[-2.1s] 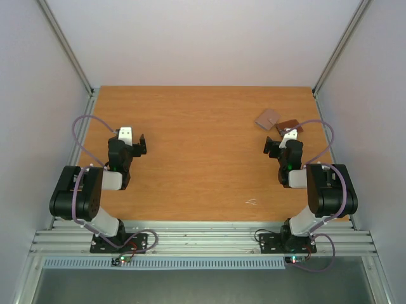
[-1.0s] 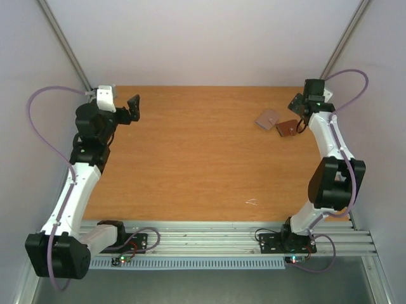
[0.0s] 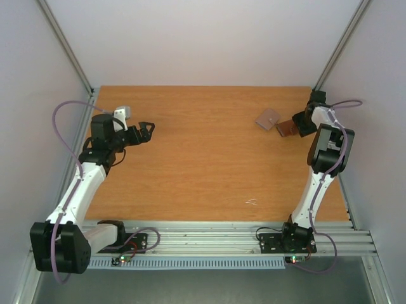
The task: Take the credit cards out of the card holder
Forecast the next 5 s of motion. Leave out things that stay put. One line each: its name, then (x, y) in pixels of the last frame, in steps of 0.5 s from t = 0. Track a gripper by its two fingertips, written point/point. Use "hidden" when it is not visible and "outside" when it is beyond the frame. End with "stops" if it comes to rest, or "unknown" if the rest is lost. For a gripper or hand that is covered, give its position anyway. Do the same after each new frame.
brown leather card holder: (289, 127) (284, 114) (279, 100) (206, 123) (178, 134) (169, 129) (165, 131) (166, 131) (171, 135) (174, 144) (175, 151)
robot's left gripper: (133, 128)/(153, 125) (135, 124)/(154, 122) (153, 115)/(167, 122) (167, 129)/(170, 139) (175, 138)/(175, 141) (165, 133)/(166, 133) (163, 134)/(164, 134) (163, 133)/(164, 134) (167, 138)/(168, 138) (170, 150)/(170, 153) (171, 153)/(171, 155)
robot's right gripper: (294, 125)/(302, 133) (296, 125)/(297, 125) (285, 89)/(286, 89) (200, 117)/(200, 117) (183, 123)/(183, 122) (191, 118)/(200, 106) (171, 133)/(174, 124) (176, 122)/(176, 121) (200, 122)/(204, 115) (196, 144)/(200, 123) (192, 149)/(191, 134)

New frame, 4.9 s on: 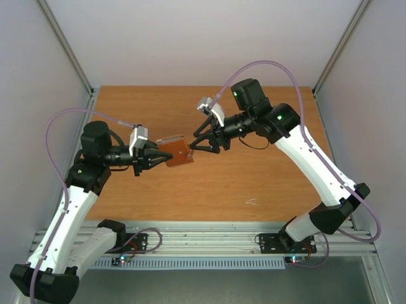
brown leather card holder: (175, 151) (175, 154) (176, 154) hidden hidden hidden (166, 125) (173, 133) (172, 134) (170, 125) (166, 131)
teal credit card: hidden hidden hidden hidden hidden hidden (174, 122) (181, 131) (180, 133) (177, 126) (174, 131)
robot's left gripper: (171, 153)/(171, 155) (171, 155)/(171, 157) (171, 150)/(172, 159) (159, 130)/(170, 141) (161, 128)/(176, 138) (152, 122)/(171, 131) (138, 126)/(160, 132) (156, 130)/(163, 136) (160, 132)/(168, 142) (156, 128)/(164, 134) (162, 134)/(162, 134)
robot's right gripper: (193, 149)/(193, 133) (187, 153)/(184, 136) (181, 151)/(181, 148) (201, 119)/(204, 117) (181, 123)/(183, 120) (173, 125)/(176, 123) (179, 124)/(181, 121) (186, 131)/(187, 129) (187, 133)/(188, 130) (180, 127)/(181, 125) (188, 140)/(193, 127)

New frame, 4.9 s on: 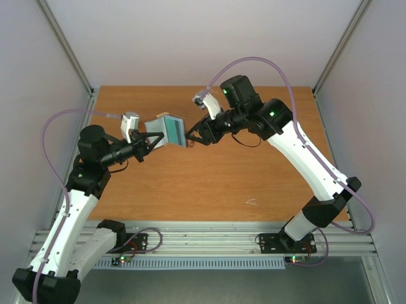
brown leather card holder: (166, 131) (166, 132) (187, 122) (180, 130) (164, 139) (162, 138) (164, 137) stops
teal credit card: (174, 131) (175, 133) (196, 122) hidden (170, 139) (171, 139) stops
robot's left gripper: (162, 134)/(162, 134) (163, 136)/(163, 136) (134, 129)/(146, 130) (160, 133)/(165, 137) (162, 134)/(166, 136) (164, 132)/(167, 136) (164, 128)/(164, 128) (166, 134)/(166, 134) (162, 131)/(162, 131) (162, 132)/(162, 132) (167, 134)/(168, 136)
robot's right gripper: (187, 139)/(192, 127) (183, 135)/(185, 129) (199, 123)/(201, 121) (190, 130)/(192, 128) (176, 139)/(178, 137) (177, 140)/(178, 138) (178, 134)/(178, 132) (175, 139)/(176, 134) (179, 142)/(180, 135) (182, 139)/(182, 137) (182, 140)/(182, 137)

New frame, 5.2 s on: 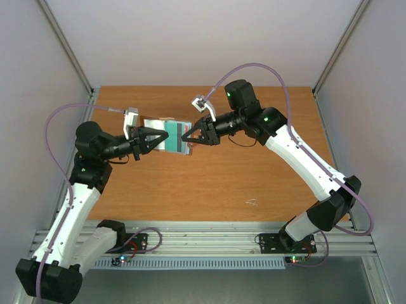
brown leather card holder: (166, 136) (167, 138) (170, 140) (170, 141) (171, 141) (172, 141) (178, 139) (193, 131) (211, 121) (219, 118) (219, 119)
teal credit card: (174, 137) (175, 140) (176, 141) (176, 143) (177, 142) (178, 142) (177, 140) hidden hidden (162, 154) (162, 154)
red credit card: (180, 138) (181, 141) (183, 143) (184, 144) (185, 144) (186, 143) (191, 142) (205, 134) (221, 125) (229, 122) (228, 123)
robot's left gripper: (167, 135)/(167, 135) (169, 139)/(169, 139) (167, 139)/(167, 139) (166, 138)/(166, 138) (168, 137)/(168, 137) (170, 138)/(170, 139) (169, 138)/(169, 138) (162, 132)/(162, 132) (154, 153)/(154, 153) (162, 153)/(162, 153) (165, 154)/(164, 170)
robot's right gripper: (182, 140)/(182, 137) (183, 144)/(183, 137) (186, 142)/(186, 139) (187, 143)/(187, 141) (187, 143)/(187, 141) (188, 143)/(187, 141) (191, 142)/(191, 139) (211, 133)/(211, 130) (233, 119)/(235, 118) (233, 122)/(234, 120) (232, 123)/(233, 121)

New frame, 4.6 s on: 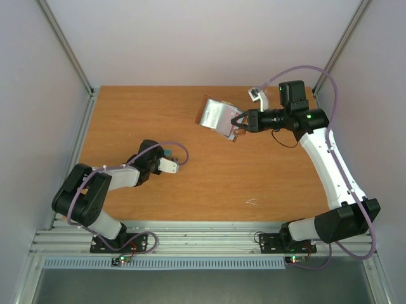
brown leather card holder: (219, 118) (219, 119) (199, 138) (189, 148) (186, 142) (184, 137) (182, 136) (185, 132) (186, 130) (186, 134) (178, 136)
red credit card: (228, 123) (228, 123) (208, 140) (199, 150) (197, 143) (194, 138) (192, 137) (194, 133) (195, 132) (194, 135) (186, 138)
robot's left gripper: (163, 154)/(163, 156) (166, 149)/(167, 169) (164, 137)/(177, 154) (176, 140)/(178, 144) (174, 136)/(174, 136) (174, 135)/(174, 136) (174, 135)/(174, 135) (172, 134)/(172, 135) (157, 131)/(166, 135) (172, 138)/(176, 141) (178, 142)/(180, 144)
robot's right gripper: (232, 122)/(234, 121) (232, 123)/(233, 122) (212, 139)/(213, 137) (202, 149)/(203, 146) (211, 141)/(212, 135) (204, 135)/(205, 131) (198, 135)/(199, 130) (191, 137)/(191, 134) (224, 122)/(226, 120) (216, 131)/(219, 130) (185, 139)/(187, 137)

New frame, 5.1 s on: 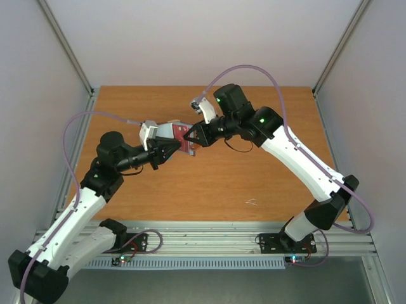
brown leather card holder: (173, 137) (173, 140) (173, 140) (174, 139) (174, 139) (175, 139) (175, 139) (175, 139) (176, 139) (183, 133) (200, 116)
red credit card: (182, 139) (183, 141) (182, 142) (183, 141) (182, 140) (181, 141) (181, 141) (182, 142) (182, 142) (177, 134) (151, 121)
robot's left gripper: (178, 142)/(179, 144) (173, 139)/(176, 144) (175, 140)/(177, 146) (177, 141)/(177, 141) (175, 142)/(175, 142) (174, 142)/(174, 143) (174, 143)/(174, 143) (174, 143)/(174, 143) (173, 142)/(173, 143) (169, 137)/(169, 137) (146, 124)/(146, 124)
robot's right gripper: (185, 138)/(186, 136) (186, 141)/(187, 138) (186, 142)/(187, 139) (188, 141)/(188, 138) (193, 150)/(194, 139) (194, 145)/(194, 143) (194, 146)/(194, 143) (195, 146)/(195, 141) (196, 145)/(196, 143) (200, 140)/(200, 138) (213, 123)/(214, 122)

